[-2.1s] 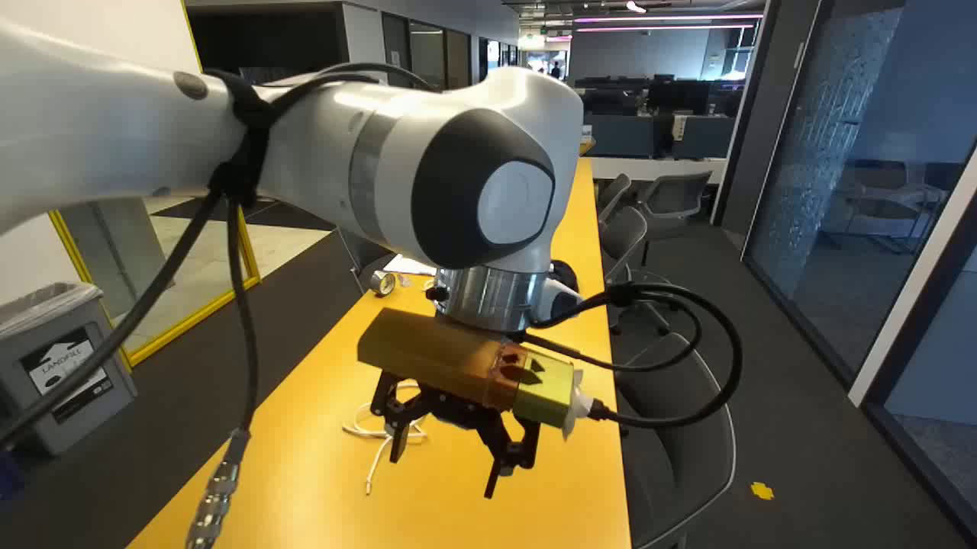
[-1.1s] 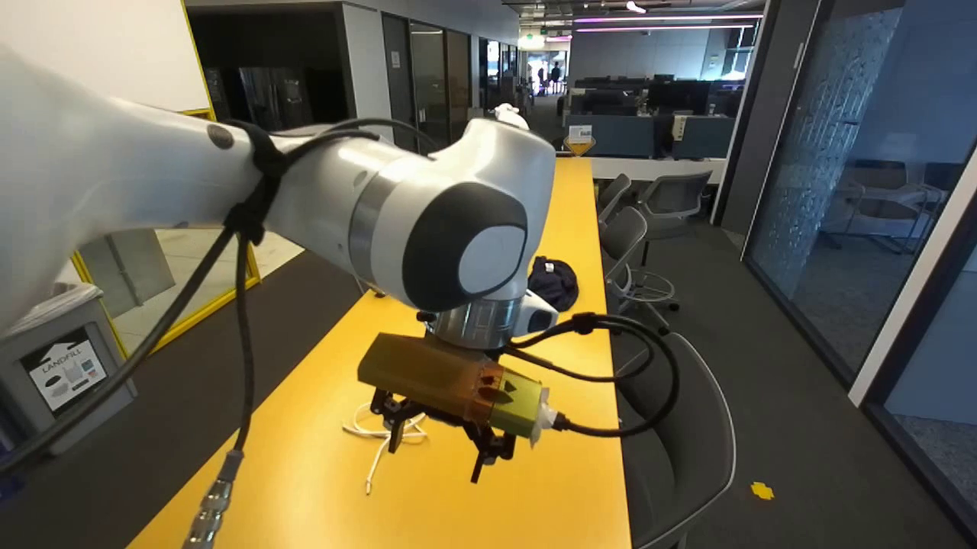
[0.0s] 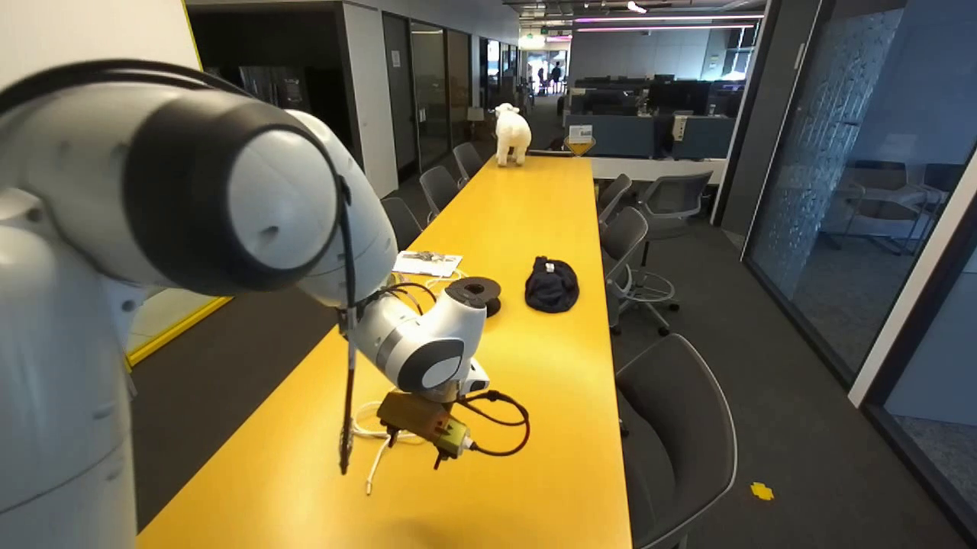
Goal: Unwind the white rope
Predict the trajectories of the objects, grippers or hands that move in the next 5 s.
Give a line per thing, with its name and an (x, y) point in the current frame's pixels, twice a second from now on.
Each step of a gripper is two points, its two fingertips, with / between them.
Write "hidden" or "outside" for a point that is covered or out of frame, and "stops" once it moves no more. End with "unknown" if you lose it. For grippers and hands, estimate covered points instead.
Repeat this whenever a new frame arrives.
white rope: (385, 438) (385, 438) (385, 438) (385, 438) (385, 438) (385, 438) (385, 438) (385, 438) (385, 438) (392, 433) (417, 429)
gripper: (435, 465)/(394, 446) (441, 452)/(404, 435) (419, 444)/(382, 434) (407, 431)/(370, 425) (415, 427)/(379, 422) (418, 427)/(384, 423) (422, 426)/(388, 421) (419, 428)/(396, 425) (414, 427)/(412, 427) (434, 414)/(432, 414) (490, 395)/(488, 395)

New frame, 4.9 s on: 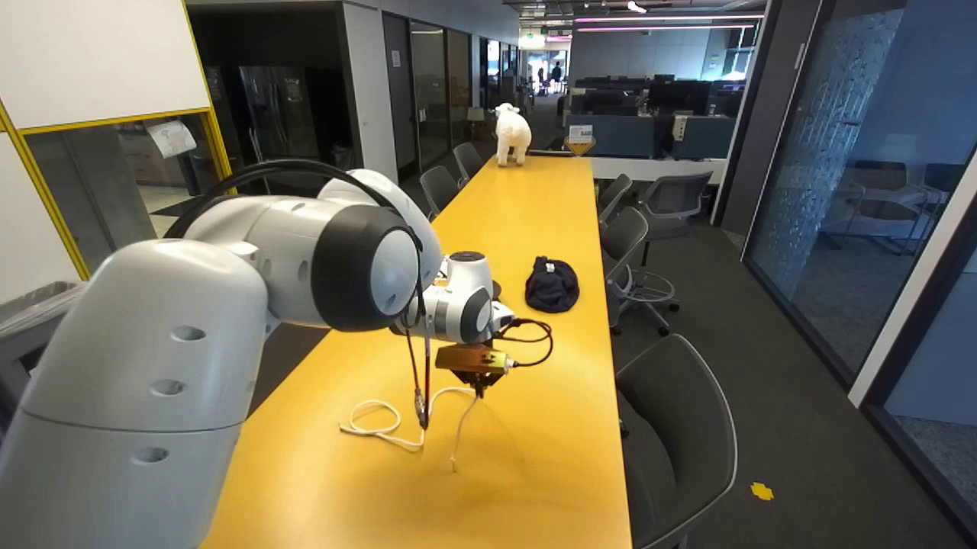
white rope: (412, 427) (445, 438) (449, 450) (440, 453) (427, 448) (427, 452) (436, 458) (444, 462) stops
gripper: (480, 396)/(478, 396) (551, 417)/(549, 416) (523, 451)/(522, 450) (498, 465)/(496, 465) (470, 449)/(468, 448) (476, 458)/(474, 457) (507, 499)/(505, 497) (528, 498)/(526, 498) (557, 486)/(537, 480) (539, 457)/(501, 452) (471, 444)/(433, 440)

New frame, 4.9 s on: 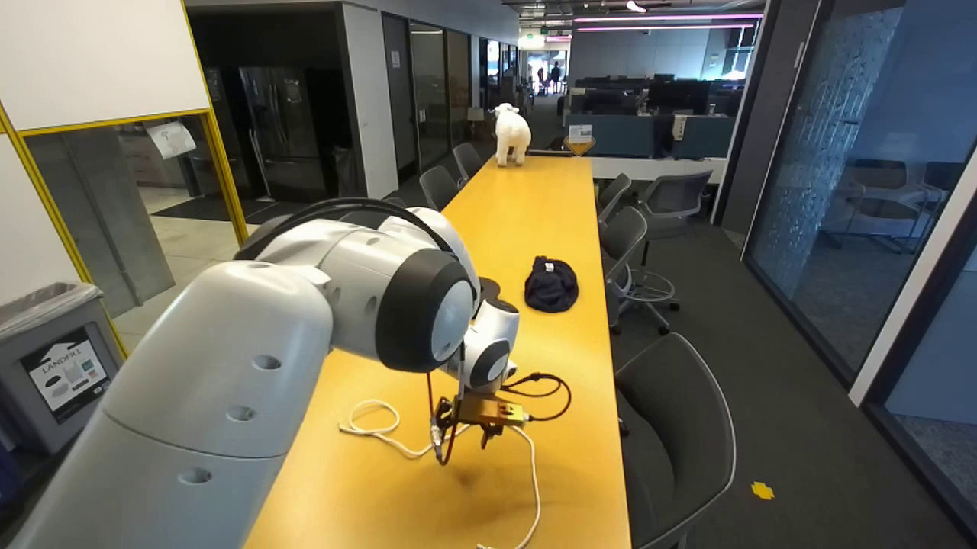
gripper: (480, 446)/(442, 441) (424, 438)/(386, 430) (406, 436)/(372, 424) (409, 437)/(378, 423) (412, 434)/(382, 421) (410, 437)/(382, 425) (402, 431)/(390, 426) (405, 429)/(401, 428) (418, 428)/(415, 428) (403, 428)/(399, 428) (404, 420)/(399, 421)

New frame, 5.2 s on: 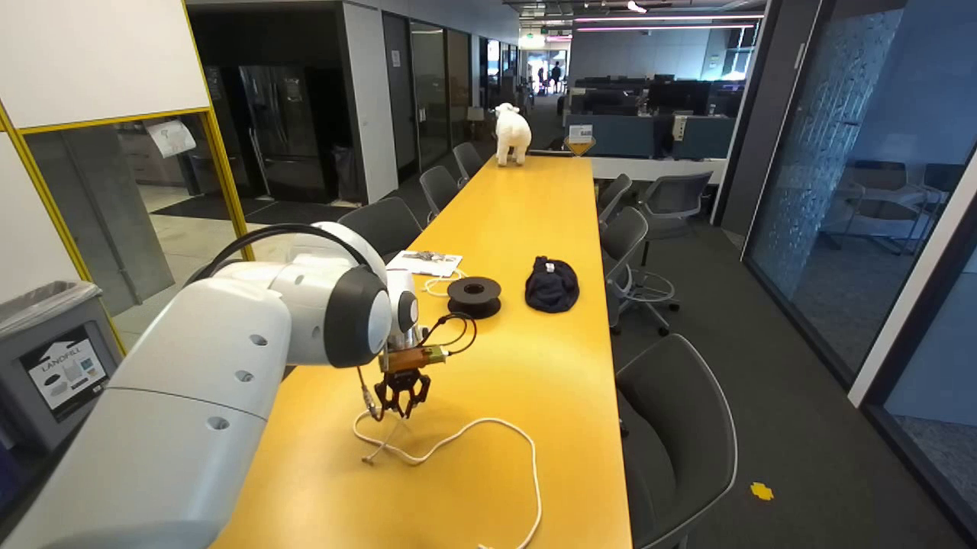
gripper: (408, 418)/(404, 419) (402, 404)/(399, 405) (396, 391)/(393, 392) (407, 394)/(404, 396) (425, 400)/(423, 402) (431, 396)/(423, 403) (440, 389)/(418, 403) (467, 367)/(436, 377) (494, 363)/(457, 366) (516, 370)/(477, 369) (541, 370)/(501, 364)

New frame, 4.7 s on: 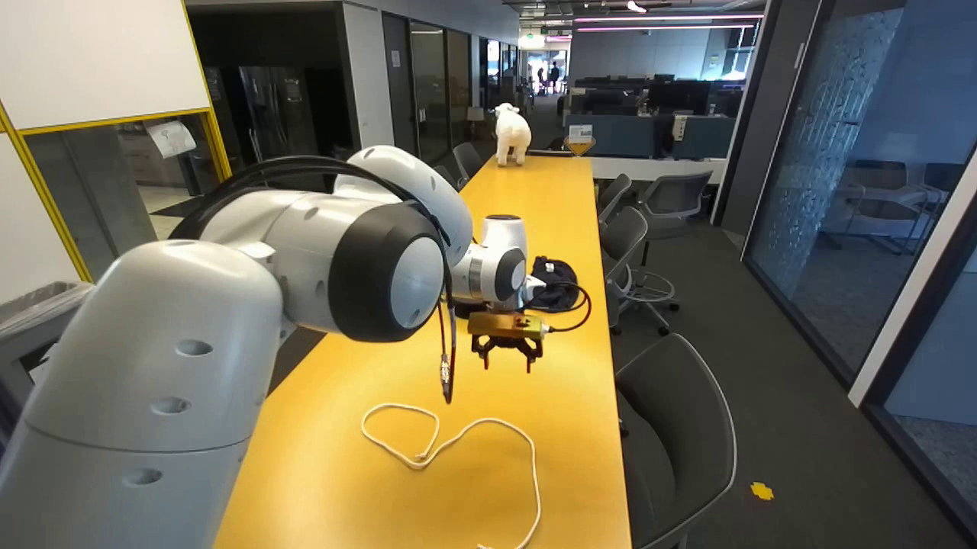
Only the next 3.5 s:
gripper: (528, 371)/(489, 368) (544, 378)/(503, 369) (525, 410)/(479, 396) (485, 435)/(433, 424) (451, 437)/(395, 429) (422, 412)/(366, 407) stops

